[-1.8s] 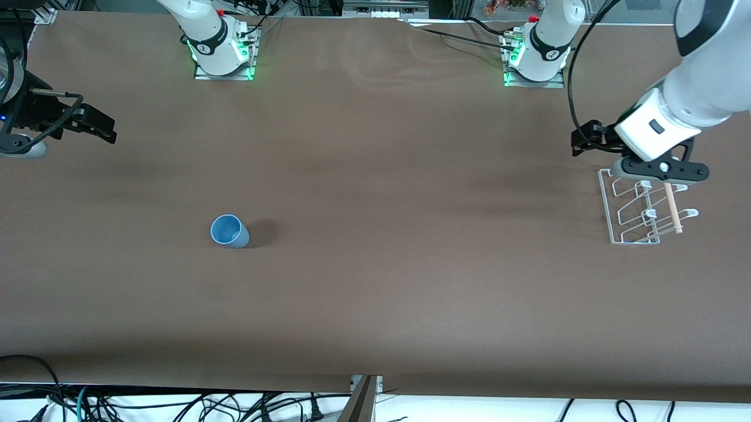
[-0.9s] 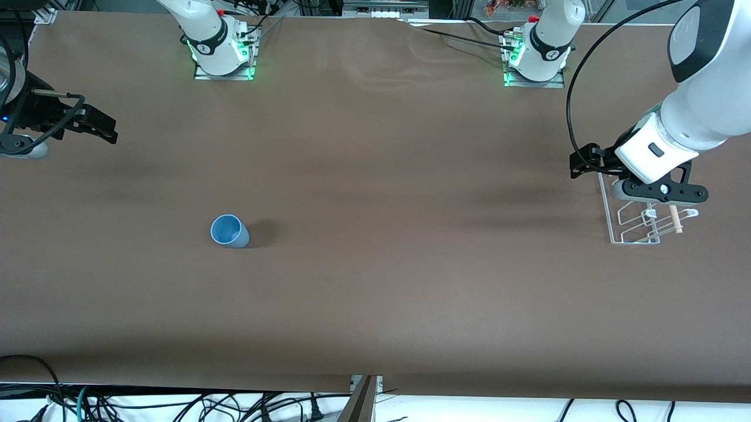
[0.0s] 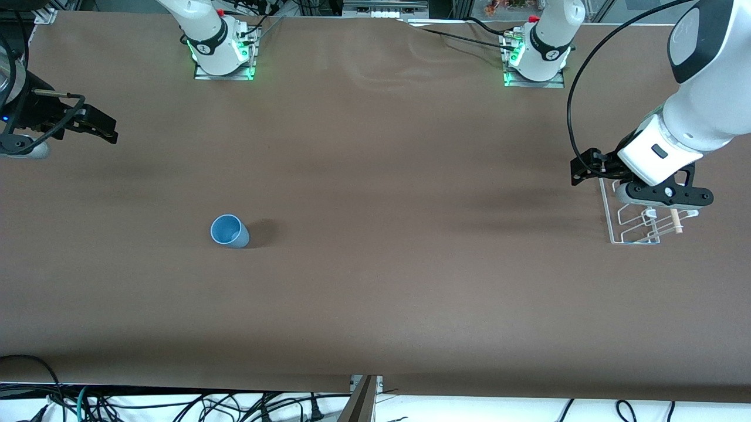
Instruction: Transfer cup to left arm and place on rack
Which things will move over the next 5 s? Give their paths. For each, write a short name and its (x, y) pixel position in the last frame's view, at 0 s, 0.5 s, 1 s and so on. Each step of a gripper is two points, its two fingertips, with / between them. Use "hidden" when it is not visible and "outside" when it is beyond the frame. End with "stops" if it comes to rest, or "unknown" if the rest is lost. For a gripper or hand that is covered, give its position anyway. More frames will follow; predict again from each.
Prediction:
blue cup: (230, 231) (230, 231) (230, 231) (230, 231) (230, 231) (230, 231) (230, 231) (230, 231) (230, 231) (277, 225) (327, 219)
robot's left gripper: (574, 181)/(618, 186) (574, 181)/(618, 186) (575, 180)/(619, 185) (566, 177)/(610, 182) (566, 177)/(609, 182) (564, 181)/(607, 187) (561, 190)/(604, 195) (544, 182)/(587, 191) (531, 178)/(574, 188) (543, 187)/(584, 194) (512, 181)/(549, 191)
robot's right gripper: (65, 135)/(114, 139) (67, 137)/(116, 141) (95, 158)/(140, 160) (142, 213)/(182, 212) (182, 237)/(217, 235) (192, 232)/(224, 231) (195, 231)/(227, 229) (206, 232)/(222, 231) (214, 232)/(215, 232) (240, 237)/(242, 237) (309, 221)/(310, 221)

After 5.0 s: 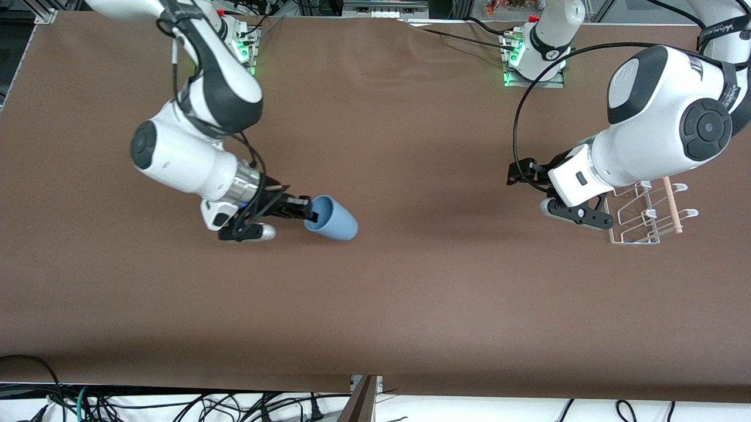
blue cup: (332, 218) (402, 201) (423, 194) (429, 191) (429, 191) (430, 191) (442, 194) (493, 194) hidden hidden hidden
robot's left gripper: (509, 180)/(545, 192) (496, 175)/(523, 202) (483, 179)/(501, 218) (444, 173)/(450, 216) (433, 174)/(434, 217) (432, 181)/(431, 215) (437, 183)/(436, 217) (484, 183)/(481, 217) (560, 177)/(559, 209) (632, 171)/(639, 203) (645, 151)/(669, 176)
robot's right gripper: (316, 218)/(318, 218) (385, 201)/(386, 201) (408, 194)/(409, 193) (412, 192)/(414, 192) (412, 193)/(414, 193) (412, 193)/(414, 192) (400, 196)/(419, 194) (329, 200)/(359, 197) (241, 216)/(276, 213) (153, 209)/(195, 208) (101, 178)/(149, 180)

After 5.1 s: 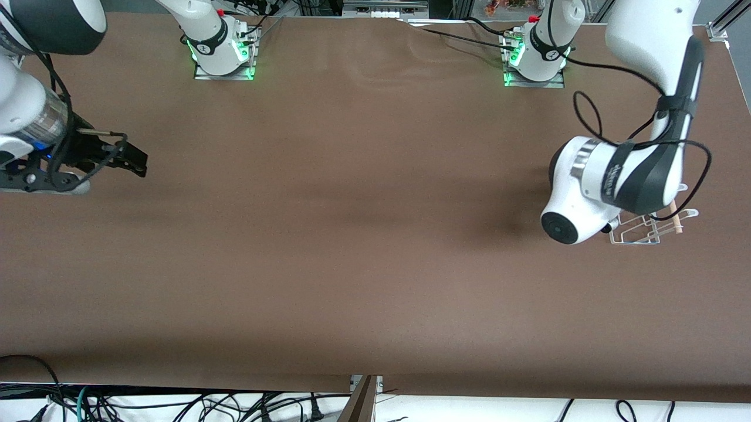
blue cup: hidden (674, 158) (672, 166) (669, 171) (667, 174) (663, 175) hidden (630, 188) stops
robot's left gripper: (637, 148)/(665, 170) (656, 147)/(685, 166) (655, 155)/(683, 174) (654, 159)/(682, 178) (652, 163)/(679, 181) (649, 165)/(675, 183) (643, 164)/(674, 187) (638, 164)/(671, 185) (606, 178)/(644, 192) (603, 204)/(641, 212) (575, 190)/(617, 198)
robot's right gripper: (94, 169)/(141, 172) (57, 151)/(107, 156) (60, 146)/(110, 147) stops

